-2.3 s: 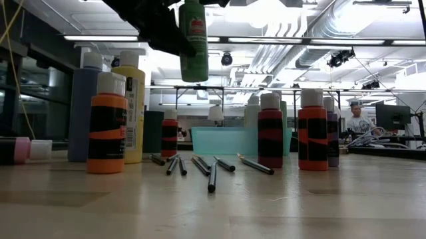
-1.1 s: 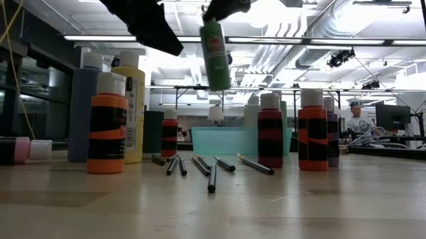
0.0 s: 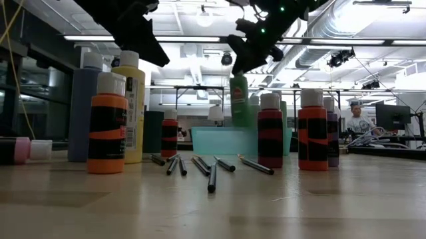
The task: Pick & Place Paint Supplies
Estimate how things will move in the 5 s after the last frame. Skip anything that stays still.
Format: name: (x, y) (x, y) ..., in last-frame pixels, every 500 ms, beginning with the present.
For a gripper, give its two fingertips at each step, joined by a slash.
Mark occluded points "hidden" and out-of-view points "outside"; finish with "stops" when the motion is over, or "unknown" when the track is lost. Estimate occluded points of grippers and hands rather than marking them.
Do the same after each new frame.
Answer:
green paint bottle: (240, 101) (245, 112) (251, 122) (256, 122) stops
robot's left gripper: (164, 64)/(169, 62) (165, 64)/(169, 61) (165, 65)/(169, 61) (165, 65)/(169, 62) (165, 65)/(169, 62) (165, 65)/(169, 62) (157, 64)/(161, 60) (115, 54)/(116, 49) (75, 91)/(76, 89) (72, 120)/(65, 120) (76, 125)/(64, 125)
robot's right gripper: (233, 72)/(238, 73) (242, 92)/(248, 92) (245, 96)/(252, 96) (254, 98)/(260, 98) (254, 98)/(262, 98) (247, 93)/(263, 95) (244, 64)/(257, 70) (259, 38)/(271, 44) (272, 29)/(283, 35) stops

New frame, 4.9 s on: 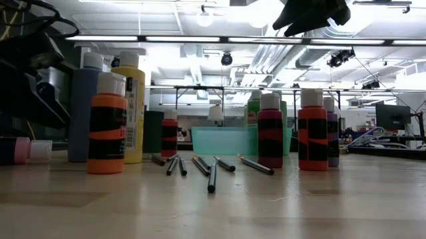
large blue paint bottle: (87, 108) (87, 108) (87, 108) (87, 108) (88, 108) (89, 108) (88, 106) (121, 79) (163, 45) (198, 69) (225, 101)
large yellow paint bottle: (127, 108) (127, 108) (127, 108) (127, 108) (127, 108) (127, 108) (127, 108) (131, 108) (136, 108) stops
robot's left gripper: (76, 124)/(64, 124) (85, 119)/(70, 116) (98, 109)/(84, 106) (108, 96)/(98, 92) (110, 69)/(103, 63) (109, 67)/(103, 62) (108, 64)/(105, 62) (127, 3)/outside (166, 2)/outside (205, 48)/(207, 46) (225, 77)/(228, 77)

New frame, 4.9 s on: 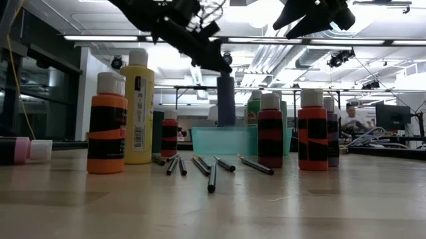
large blue paint bottle: (226, 99) (221, 108) (226, 116) (232, 122) (235, 125) stops
robot's left gripper: (226, 72)/(229, 72) (222, 82)/(223, 82) (227, 90)/(228, 90) (233, 97)/(235, 97) (236, 102)/(238, 102) (234, 104)/(237, 105) (231, 98)/(236, 99) (216, 72)/(218, 67) (174, 58)/(169, 47) (132, 53)/(114, 36) (131, 67)/(109, 52)

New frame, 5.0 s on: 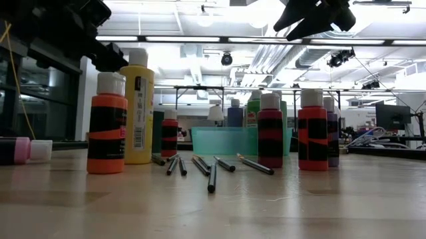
large yellow paint bottle: (136, 108) (136, 108) (137, 108) (139, 108) (141, 108) (150, 100) (178, 67) (205, 78) (224, 107) (232, 119) (234, 123)
robot's left gripper: (131, 67)/(109, 52) (150, 74)/(131, 61) (157, 72)/(139, 57) (152, 69)/(145, 63) (155, 68)/(148, 62) (159, 64)/(154, 59) (183, 25)/(181, 23) (208, 50)/(209, 49) (225, 81)/(227, 81) (233, 95)/(236, 94) (234, 98)/(237, 97)
robot's right gripper: (275, 30)/(287, 38) (276, 34)/(288, 42) (278, 41)/(290, 49) (278, 41)/(290, 48) (280, 45)/(288, 49) (283, 23)/(281, 36) (296, 40)/(294, 51) stops

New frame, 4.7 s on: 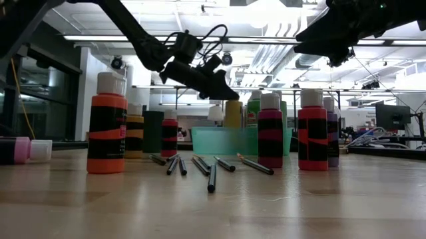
robot's left gripper: (235, 97)/(237, 97) (234, 98)/(237, 97) (236, 102)/(240, 101) (234, 103)/(241, 101) (217, 85)/(223, 81) (146, 62)/(150, 54) (89, 83)/(88, 77) (28, 102)/(16, 92) outside outside outside

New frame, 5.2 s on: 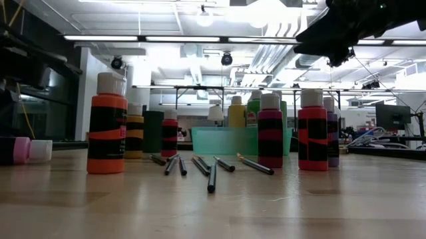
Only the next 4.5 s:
pink paint bottle: (16, 151) (17, 149) (39, 116) (100, 39) (188, 7) (214, 27) (217, 35) (220, 42) (220, 46) (236, 74)
robot's left gripper: outside outside (12, 124)/outside (99, 51)/(95, 52) (187, 22)/(185, 20) (210, 45)/(208, 42) (215, 58)/(213, 55) (215, 58)/(213, 56) (214, 63)/(212, 60) (198, 61)/(199, 61)
robot's right gripper: (294, 40)/(293, 50) (294, 39)/(293, 50) (294, 39)/(293, 50) (294, 13)/(290, 28) outside/(272, 4) outside/(247, 3) (240, 22)/(233, 25) (236, 24)/(232, 26) (237, 31)/(235, 32) (245, 55)/(247, 58)

